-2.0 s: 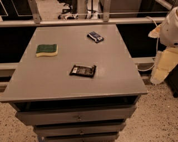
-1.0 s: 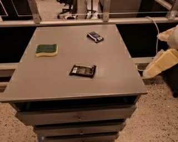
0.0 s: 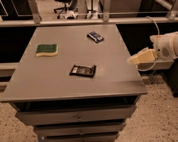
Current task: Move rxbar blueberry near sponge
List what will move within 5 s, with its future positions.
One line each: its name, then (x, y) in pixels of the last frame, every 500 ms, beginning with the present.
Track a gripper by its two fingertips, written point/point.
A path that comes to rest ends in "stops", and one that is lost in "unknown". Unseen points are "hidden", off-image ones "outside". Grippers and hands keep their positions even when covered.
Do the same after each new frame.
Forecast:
robot gripper: (128, 62)/(150, 38) (125, 60)/(147, 37) (116, 57)/(140, 36) (110, 53)/(133, 35) (103, 49)/(125, 34) (99, 48)/(120, 33) (95, 46)/(116, 29) (95, 42)/(115, 27) (93, 40)/(113, 27) (91, 41)/(111, 28) (92, 40)/(106, 30)

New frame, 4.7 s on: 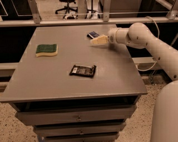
robot gripper: (91, 42)/(110, 29) (92, 40)/(104, 31) (94, 38)/(99, 33) (92, 35)/(94, 33) (87, 35)/(88, 33) (88, 36)/(93, 30) (89, 36)/(97, 27) (90, 37)/(102, 24) (91, 40)/(105, 24) (91, 41)/(105, 26) (93, 38)/(102, 30)

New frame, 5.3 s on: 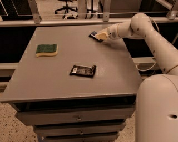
blue rxbar blueberry: (97, 37) (98, 36) (98, 36) (98, 36) (98, 36) (98, 36) (98, 36) (96, 35) (91, 34) (85, 33) (79, 37)
robot gripper: (95, 36)/(99, 32) (97, 34)/(99, 32) (97, 34)/(99, 31) (96, 35)/(101, 30) (92, 39)/(107, 28) (93, 39)/(106, 28) (95, 38)/(102, 30) (94, 36)/(98, 31) (88, 35)/(92, 30) (82, 34)/(87, 29) (76, 38)/(80, 33)

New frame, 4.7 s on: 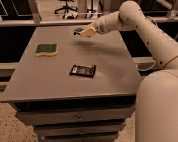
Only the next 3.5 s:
blue rxbar blueberry: (83, 32) (77, 39) (71, 45) (65, 51) (62, 55) (62, 57) stops
green and yellow sponge: (47, 50) (47, 50) (47, 50) (46, 51) (44, 51) stops
robot gripper: (80, 34)/(85, 29) (74, 40)/(78, 35) (68, 47)/(72, 41) (63, 53)/(66, 46) (59, 57)/(62, 49) (57, 62)/(64, 46) (63, 58)/(74, 40) (70, 54)/(83, 35)

